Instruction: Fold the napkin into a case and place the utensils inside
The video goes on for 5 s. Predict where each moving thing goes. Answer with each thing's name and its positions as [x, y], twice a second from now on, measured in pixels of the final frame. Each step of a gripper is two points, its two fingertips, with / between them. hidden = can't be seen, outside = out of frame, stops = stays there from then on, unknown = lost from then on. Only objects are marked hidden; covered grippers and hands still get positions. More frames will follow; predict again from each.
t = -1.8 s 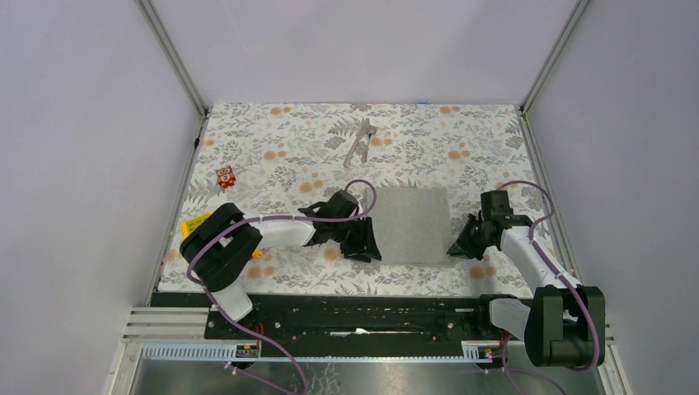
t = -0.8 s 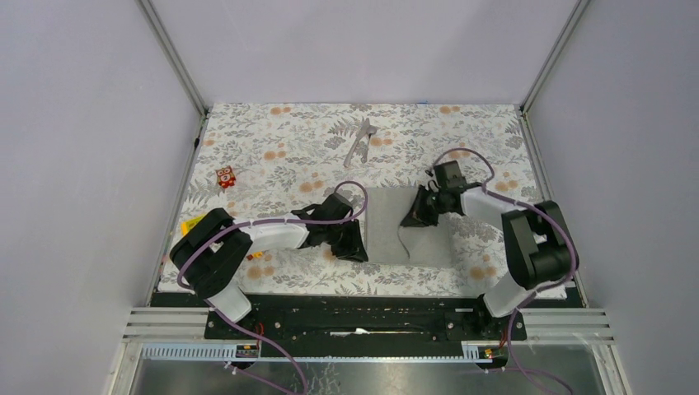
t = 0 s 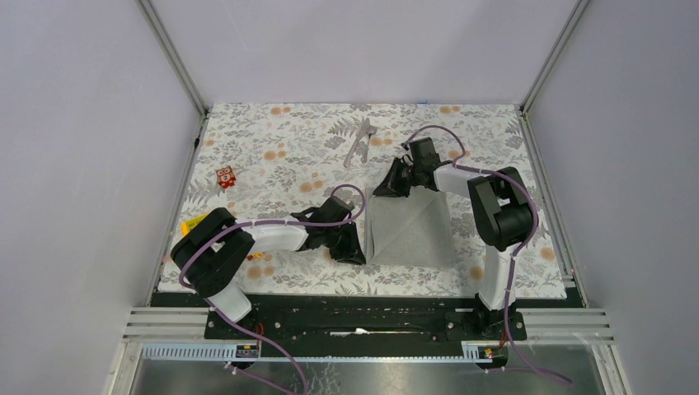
robot's left gripper: [361, 262]/[365, 261] [361, 262]/[365, 261] [362, 262]/[365, 261] [359, 263]/[364, 262] [374, 243]/[379, 242] [371, 247]/[373, 246] [368, 255]/[371, 254] [389, 204]/[392, 203] [368, 246]/[372, 245] [375, 247]/[379, 246] [370, 261]/[373, 260]
robot's right gripper: [374, 194]/[374, 194] [373, 192]/[373, 192] [372, 188]/[372, 188] [368, 184]/[375, 189] [412, 170]/[421, 178] [424, 179]/[428, 185] [432, 178]/[435, 185] [411, 180]/[416, 187] [423, 184]/[427, 191] [424, 182]/[428, 188] [421, 190]/[426, 197]

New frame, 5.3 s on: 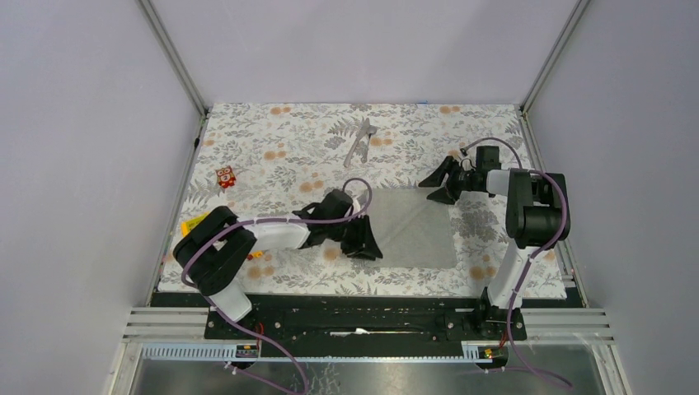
robot's left gripper: [376, 257]/[382, 255] [383, 198]/[390, 194] [374, 205]/[381, 202] [370, 197]/[380, 193] [323, 191]/[344, 186] [290, 204]/[318, 200] [280, 205]/[309, 202] [271, 204]/[301, 199] [257, 200]/[289, 193] stops
robot's right gripper: [418, 185]/[427, 196] [403, 192]/[415, 204] [399, 197]/[412, 207] [395, 212]/[409, 222] [374, 235]/[397, 235] [352, 260]/[377, 252] [376, 267]/[397, 260] [364, 266]/[387, 257] [362, 260]/[370, 257] [365, 259]/[372, 256] [369, 261]/[377, 258]

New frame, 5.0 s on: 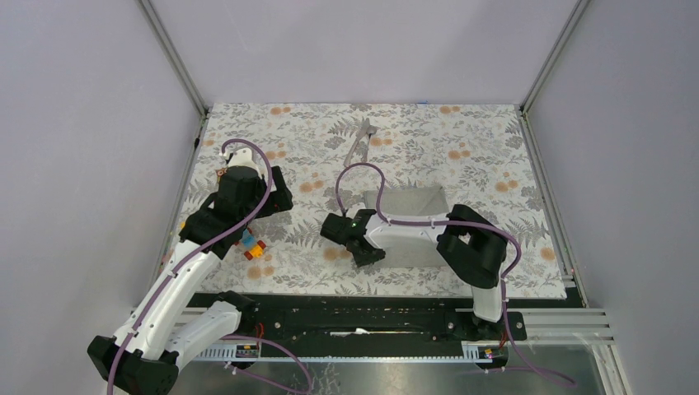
grey cloth napkin: [406, 228] [407, 228] [409, 228] [409, 229] [407, 229] [405, 229] [362, 222] [298, 220] [321, 239] [337, 237] [337, 237]
robot's left gripper: [257, 201]/[289, 193] [258, 202]/[290, 194] [276, 206]/[306, 198] [334, 234]/[350, 215] [362, 223]/[370, 207] [365, 213]/[368, 207] [339, 199]/[339, 199] [290, 165]/[290, 165] [365, 204]/[365, 204] [370, 196]/[390, 193] [379, 262]/[387, 264]
robot's right gripper: [369, 261]/[377, 258] [373, 260]/[373, 259] [374, 257]/[374, 257] [381, 256]/[381, 256] [382, 254]/[382, 254] [384, 254]/[384, 254] [350, 260]/[350, 260] [295, 247]/[295, 247] [367, 262]/[367, 262] [378, 257]/[391, 262] [387, 267]/[391, 269]

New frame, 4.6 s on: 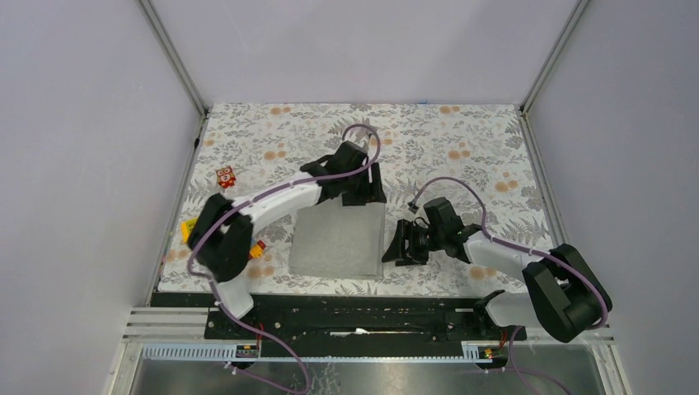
grey cloth napkin: [337, 237] [337, 237] [337, 237] [337, 237] [339, 238] [340, 239] [340, 239] [340, 239] [349, 241] stops
robot's left gripper: [366, 204]/[386, 201] [376, 270]/[384, 272] [371, 270]/[378, 271] [378, 272]/[379, 272] [383, 272]/[384, 273] [379, 270]/[393, 274] [337, 240]/[359, 241] [325, 233]/[346, 235] [322, 228]/[344, 230] [321, 212]/[336, 204] [314, 213]/[329, 203]
robot's right gripper: [382, 260]/[395, 263] [386, 267]/[390, 269] [382, 268]/[387, 270] [384, 269]/[384, 270] [383, 269]/[383, 269] [387, 269]/[393, 271] [382, 263]/[392, 266] [377, 268]/[381, 269] [394, 265]/[396, 265] [378, 216]/[390, 217] [377, 205]/[382, 207]

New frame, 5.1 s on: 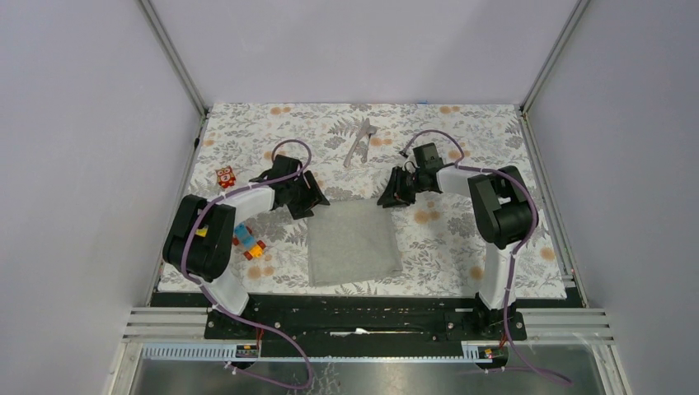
robot's left gripper: [313, 213]/[328, 203] [318, 203]/[335, 193] [313, 208]/[337, 197] [308, 269]/[332, 265] [301, 280]/[318, 277] [317, 270]/[332, 266] [326, 284]/[336, 281] [327, 287]/[335, 284] [330, 281]/[331, 280] [326, 283]/[330, 282] [335, 271]/[340, 270]
robot's right gripper: [379, 204]/[383, 206] [373, 206]/[379, 209] [385, 230]/[396, 233] [388, 267]/[399, 270] [392, 269]/[395, 269] [402, 246]/[410, 247] [403, 247]/[414, 249] [403, 249]/[413, 250] [402, 251]/[411, 252] [399, 242]/[411, 243] [396, 255]/[403, 256]

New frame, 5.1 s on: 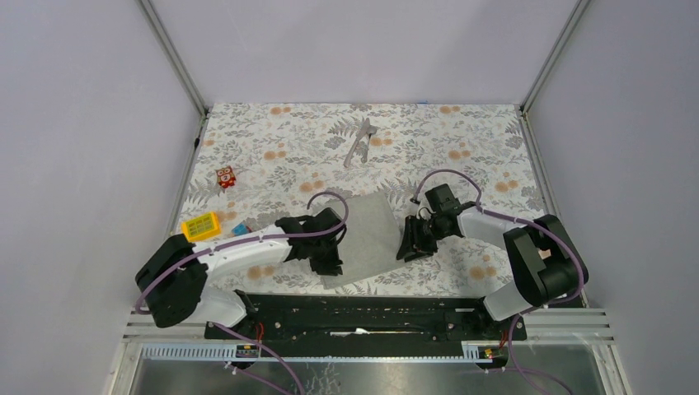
grey cloth napkin: [357, 240] [360, 238] [363, 236] [364, 236] [363, 235] [363, 235] [363, 233] [364, 230] [366, 228] stops
robot's left gripper: [337, 273]/[341, 272] [335, 276]/[342, 275] [288, 213]/[308, 202] [271, 212]/[290, 199] [272, 212]/[291, 199] [276, 221]/[296, 207] [301, 243]/[321, 227] [313, 241]/[326, 224] [316, 230]/[323, 222] [325, 217]/[326, 216] [349, 211]/[349, 211]
robot's right gripper: [397, 258]/[404, 259] [400, 251]/[407, 252] [373, 247]/[396, 239] [340, 285]/[357, 274] [343, 286]/[354, 278] [352, 278]/[352, 278] [351, 269]/[351, 269] [356, 261]/[356, 261] [360, 262]/[360, 262] [364, 260]/[364, 260] [373, 262]/[373, 262]

